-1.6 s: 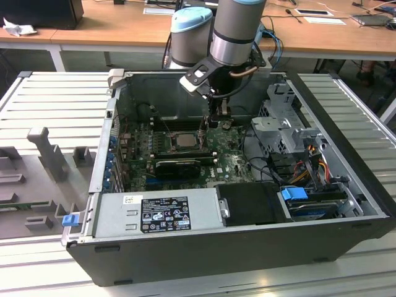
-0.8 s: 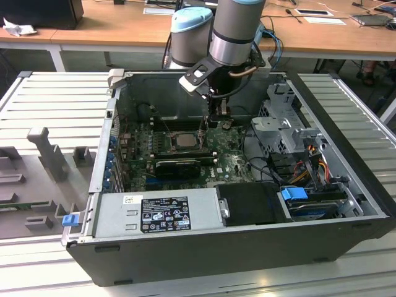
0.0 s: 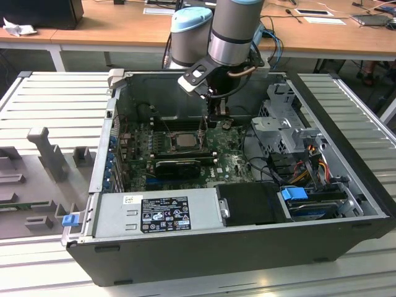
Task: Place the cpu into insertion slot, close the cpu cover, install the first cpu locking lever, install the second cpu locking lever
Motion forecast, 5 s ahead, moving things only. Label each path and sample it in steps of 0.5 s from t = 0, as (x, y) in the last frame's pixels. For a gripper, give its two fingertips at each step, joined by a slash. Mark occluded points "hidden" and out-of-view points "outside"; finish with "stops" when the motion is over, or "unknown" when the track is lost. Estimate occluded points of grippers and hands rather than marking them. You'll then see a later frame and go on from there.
metal CPU socket cover: (202, 131) (201, 131) (200, 131) (196, 133) (192, 136) (188, 139) stops
gripper: (211, 128)/(211, 128) (210, 128)/(210, 128) (209, 128)/(209, 128) (208, 128)/(208, 128) (208, 128)/(208, 128) (208, 128)/(208, 128) (207, 128)/(207, 128) (207, 128)/(207, 128) (204, 128)/(204, 128) (202, 130)/(202, 130) (200, 131)/(200, 131)

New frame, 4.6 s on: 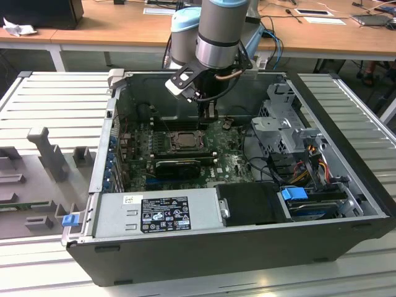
gripper: (202, 130)/(202, 130) (200, 131)/(200, 131) (201, 131)/(201, 131) (198, 131)/(198, 131) (194, 132)/(194, 131) (190, 132)/(190, 131) (188, 132)/(188, 131) stops

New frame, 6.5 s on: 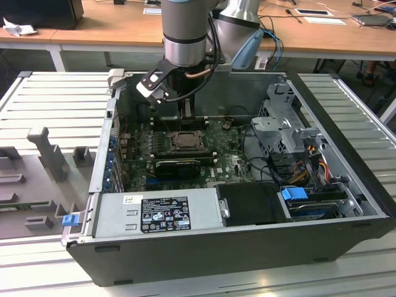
gripper: (186, 130)/(186, 130) (186, 129)/(186, 129) (186, 129)/(186, 129) (186, 127)/(186, 127) (186, 123)/(186, 123) (186, 120)/(186, 120) stops

